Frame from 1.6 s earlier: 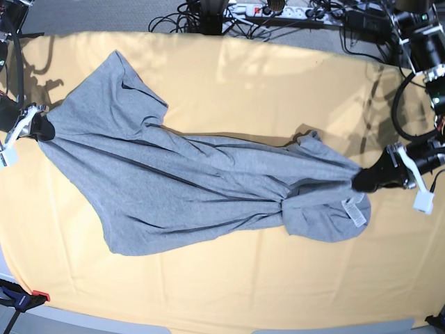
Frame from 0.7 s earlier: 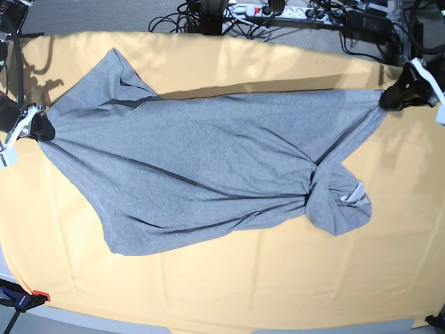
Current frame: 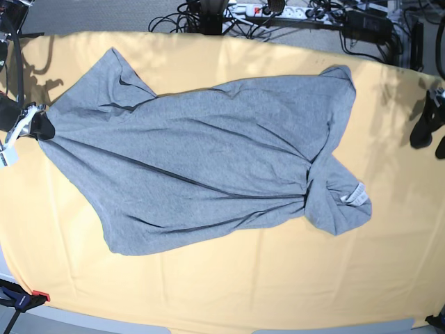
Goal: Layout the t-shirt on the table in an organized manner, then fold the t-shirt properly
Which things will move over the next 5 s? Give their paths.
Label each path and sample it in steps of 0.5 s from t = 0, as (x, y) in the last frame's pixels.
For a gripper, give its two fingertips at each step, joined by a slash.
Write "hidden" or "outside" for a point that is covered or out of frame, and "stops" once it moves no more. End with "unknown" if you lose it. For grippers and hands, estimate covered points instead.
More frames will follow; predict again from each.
grey t-shirt: (204, 154) (204, 154) (204, 154) (204, 155) (205, 157) (207, 157) (209, 155) (209, 152) (209, 152) (209, 152) (213, 154)
robot's left gripper: (437, 153)/(413, 142) (376, 201)/(350, 180) (325, 190)/(300, 172) (314, 172)/(313, 171) (378, 203)/(377, 202) (399, 143)/(399, 143) (405, 139)/(405, 139) (418, 174)/(401, 163) (425, 195)/(402, 195) (393, 207)/(371, 208) (365, 202)/(365, 202)

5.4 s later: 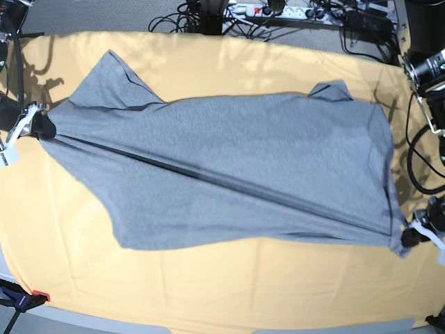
grey t-shirt: (226, 161) (219, 158) (219, 159) (219, 159) (219, 159) (219, 159) (218, 159) (215, 161) (206, 165) (198, 170) (189, 176)
robot's left gripper: (406, 240)/(405, 240) (382, 220)/(381, 220) (389, 215)/(371, 218) (388, 215)/(371, 218) (388, 215)/(371, 218) (388, 215)/(371, 218) (388, 215)/(371, 218) (388, 218)/(371, 220) (391, 253)/(374, 255) (397, 273)/(380, 275) (389, 267)/(374, 267)
robot's right gripper: (53, 139)/(52, 140) (58, 130)/(56, 131) (22, 163)/(6, 170) (68, 212)/(48, 225) (101, 242)/(83, 249) (134, 240)/(116, 239) (150, 226)/(133, 225) (134, 246)/(132, 247) (81, 252)/(79, 252) (61, 276)/(58, 275) (68, 282)/(47, 281)

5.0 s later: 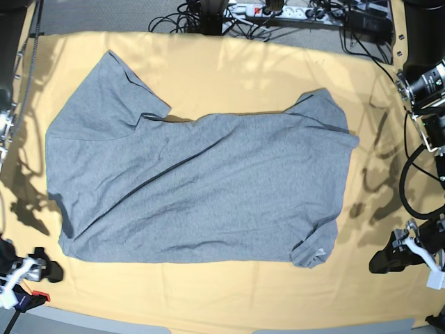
robot's left gripper: (389, 267)/(374, 267) (376, 240)/(363, 237) (389, 213)/(376, 209) (381, 178)/(368, 174) (380, 172)/(367, 168) (381, 178)/(368, 175) (381, 178)/(368, 175) (380, 182)/(368, 179) (373, 173)/(361, 171) (359, 152)/(349, 152) (329, 147)/(320, 147)
robot's right gripper: (68, 282)/(47, 281) (54, 235)/(43, 236) (40, 192)/(29, 192) (61, 156)/(51, 156) (62, 154)/(49, 153) (60, 154)/(46, 156) (65, 147)/(50, 149) (67, 150)/(65, 151) (45, 174)/(39, 175) stops

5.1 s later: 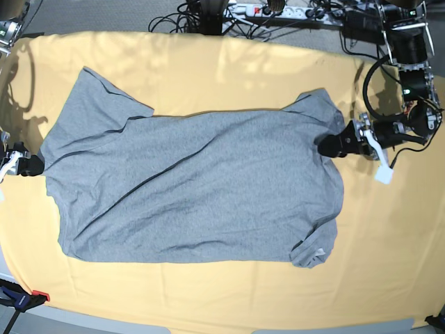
grey t-shirt: (188, 179) (189, 181) (190, 184) (189, 190) (203, 207) (209, 238) (214, 276) (214, 256) (205, 221) (199, 226) (205, 259)
robot's left gripper: (323, 145)/(314, 144) (304, 143)/(304, 142) (322, 164)/(322, 164) (324, 170)/(324, 170) (341, 247)/(340, 246) (355, 310)/(355, 309) outside outside (337, 289)/(336, 289) (329, 253)/(329, 253) outside
robot's right gripper: (44, 174)/(38, 176) (48, 178)/(39, 179) (71, 161)/(58, 163) (48, 171)/(47, 171) (35, 214)/(34, 215) (19, 262)/(17, 262) outside outside (15, 227)/(14, 228) (33, 216)/(32, 216) outside

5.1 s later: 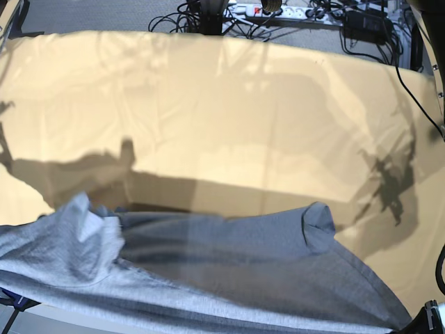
grey t-shirt: (207, 268) (199, 238) (191, 208) (186, 187) (187, 178) (190, 170) (192, 163) stops
robot's left gripper: outside (352, 299)/(352, 299) (334, 234)/(334, 234) (319, 187)/(318, 187) (324, 161)/(324, 160) (326, 132)/(326, 131) (331, 121)/(326, 115) (364, 180)/(350, 160) (409, 222)/(394, 229) (369, 236)/(353, 246) (337, 230)/(316, 233)
robot's right gripper: outside outside (13, 171)/(12, 172) (30, 152)/(28, 153) (35, 127)/(34, 127) (35, 105)/(34, 105) (42, 95)/(34, 100) (30, 117)/(18, 126) (24, 143)/(12, 153) stops

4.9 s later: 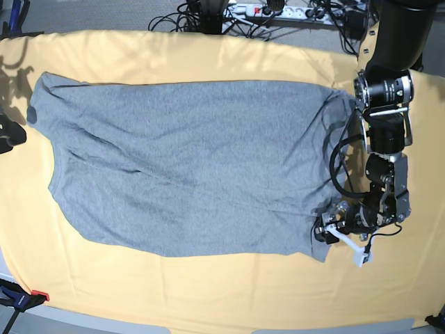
grey t-shirt: (193, 161) (193, 161) (193, 161) (193, 161) (194, 162) (195, 163) (209, 189) (211, 223) (200, 239) (185, 257) (181, 259)
robot's left gripper: (340, 229)/(320, 234) (316, 232)/(316, 232) (319, 242)/(318, 242) (318, 241)/(317, 241) (318, 241)/(318, 241) (326, 245)/(326, 245) (345, 283)/(344, 283) outside outside outside outside
robot's right gripper: (25, 143)/(13, 152) (25, 143)/(13, 152) (29, 191)/(13, 200) (72, 211)/(52, 212) (73, 223)/(56, 215) (84, 225)/(83, 225) (79, 264)/(78, 263) (55, 307)/(54, 307) (29, 328)/(28, 328) outside outside

